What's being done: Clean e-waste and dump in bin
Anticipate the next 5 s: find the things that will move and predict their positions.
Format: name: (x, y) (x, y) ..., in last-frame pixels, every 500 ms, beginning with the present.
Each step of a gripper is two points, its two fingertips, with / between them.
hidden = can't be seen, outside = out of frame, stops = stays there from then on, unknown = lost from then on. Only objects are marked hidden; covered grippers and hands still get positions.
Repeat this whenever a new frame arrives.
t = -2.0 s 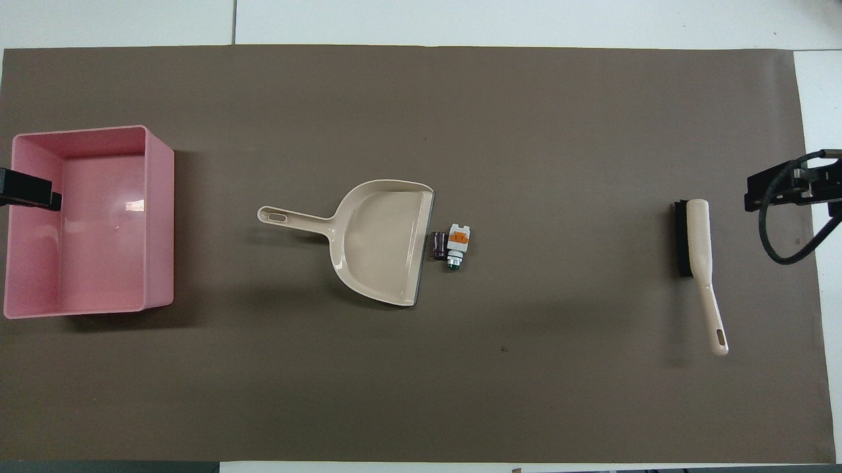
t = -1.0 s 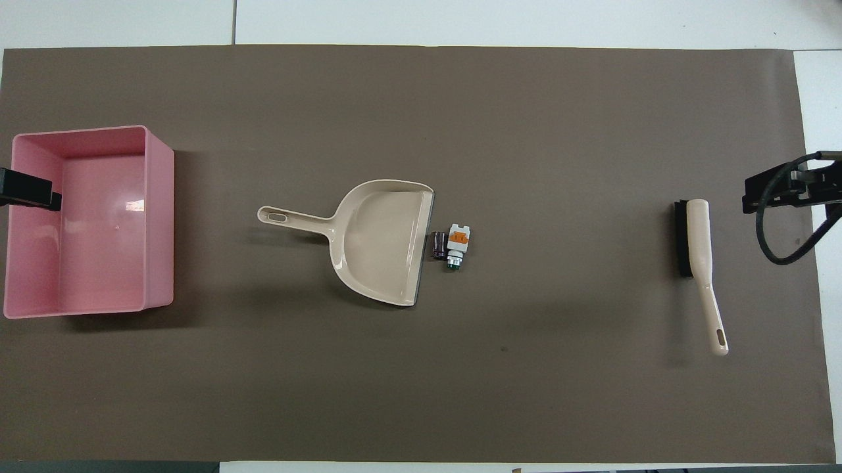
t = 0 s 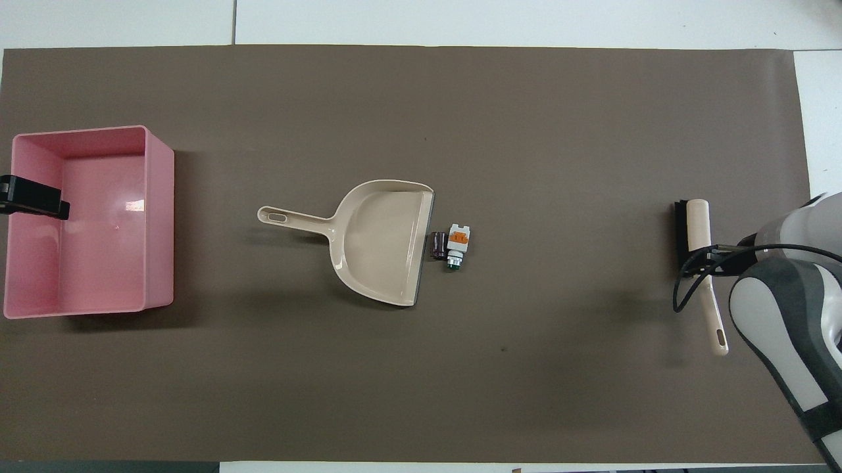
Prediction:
beige hand brush with black bristles: (700, 265) (700, 265) (700, 265) (702, 263) (674, 256) (613, 260) (553, 279) (531, 282) (524, 281) (489, 288) (438, 290)
robot's left gripper: (58, 209)/outside (132, 200)/(72, 174) (191, 198)/(158, 150) (243, 219)/(239, 168) (274, 238)/(277, 190) (298, 249)/(302, 203) (311, 254)/(317, 212) (312, 249)/(316, 219) (311, 243)/(314, 227) (304, 248)/(306, 231) (310, 252)/(311, 236)
robot's right gripper: (742, 277)/(687, 270) (738, 304)/(688, 298) (727, 310)/(688, 305) (711, 309)/(698, 308) (702, 293)/(687, 293) (612, 308)/(597, 308) (558, 331)/(544, 330) (542, 331)/(527, 331) (540, 330)/(525, 329) (503, 334)/(490, 334) (450, 346)/(436, 346)

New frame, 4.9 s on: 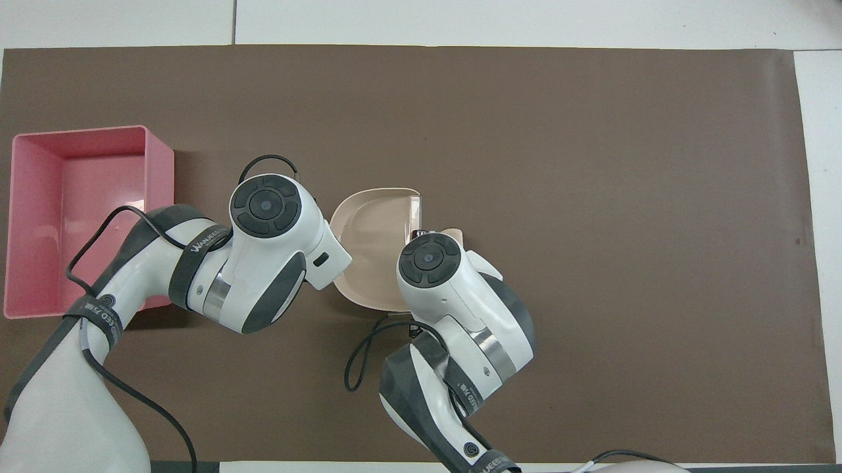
beige dustpan: (363, 247) (363, 247) (362, 244) (352, 239) (333, 212) (252, 167) (138, 142) (37, 158) (6, 176) (0, 184) (2, 191)
beige hand brush with black bristles: (449, 290) (393, 287) (403, 269) (525, 245) (649, 225) (706, 245) (714, 259) (710, 266) stops
dark cylindrical capacitor: hidden (350, 223) (350, 220) (345, 214) (325, 191) (246, 151) (135, 126) (24, 140) (4, 152) (118, 192) hidden
grey, orange and green push-button switch: hidden (354, 258) (357, 256) (349, 250) (332, 226) (250, 187) (138, 164) (28, 179) (2, 183) (63, 187) (121, 189)
robot's left gripper: (310, 252)/(311, 236) (310, 252)/(311, 235) (310, 250)/(311, 233) (301, 242)/(302, 226) (282, 222)/(283, 206) (202, 190)/(202, 173) (84, 168)/(82, 150) outside outside outside outside
robot's right gripper: (464, 341)/(451, 341) (382, 346)/(368, 345) (396, 341)/(382, 340) (526, 306)/(510, 304) (665, 274)/(649, 274) (731, 293)/(716, 294) (733, 306)/(719, 307) (736, 306)/(715, 307) (780, 257)/(725, 261) outside/(772, 194) outside/(805, 201)

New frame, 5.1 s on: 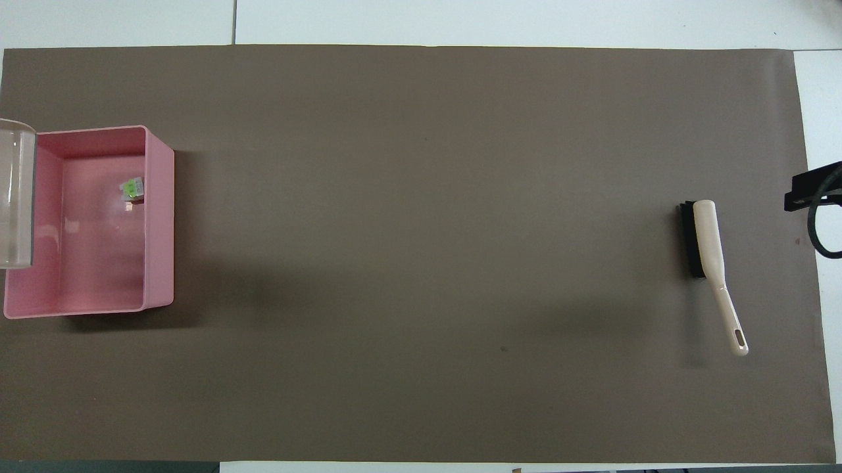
beige dustpan: (3, 193) (3, 189) (17, 169) (118, 168) (234, 204) (288, 232) (303, 238) (310, 241) stops
robot's left gripper: outside outside outside (31, 167)/(32, 146) (173, 195)/(177, 177) (234, 231)/(237, 215) (248, 235)/(252, 218) (249, 244)/(255, 215) (199, 245)/(204, 195) (134, 244)/(125, 192) (101, 251)/(76, 203)
robot's right gripper: outside/(794, 202) outside/(789, 204) outside/(784, 207) outside/(763, 206) (839, 215)/(759, 207) (840, 215)/(761, 206) (840, 215)/(761, 206) (840, 215)/(761, 206) (838, 208)/(759, 199) (823, 207)/(748, 198) (824, 207)/(748, 198)

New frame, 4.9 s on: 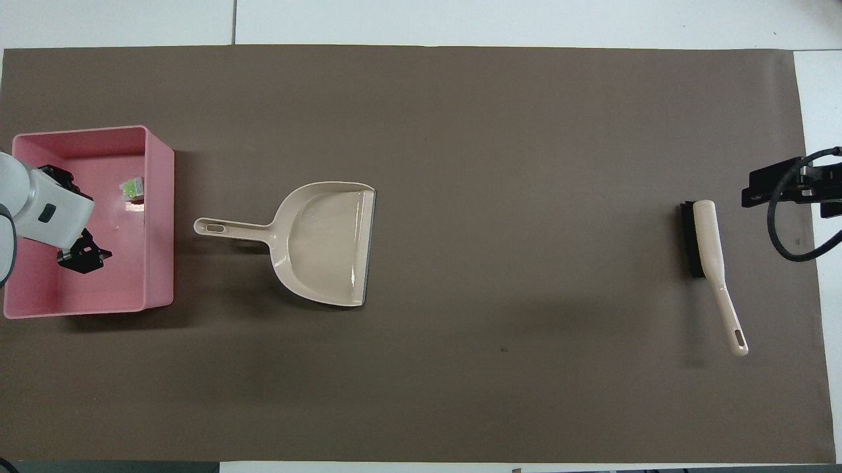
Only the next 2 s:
robot's left gripper: (101, 252)/(82, 202) (109, 231)/(55, 203) (82, 203)/(13, 192) (60, 195)/outside (61, 202)/outside

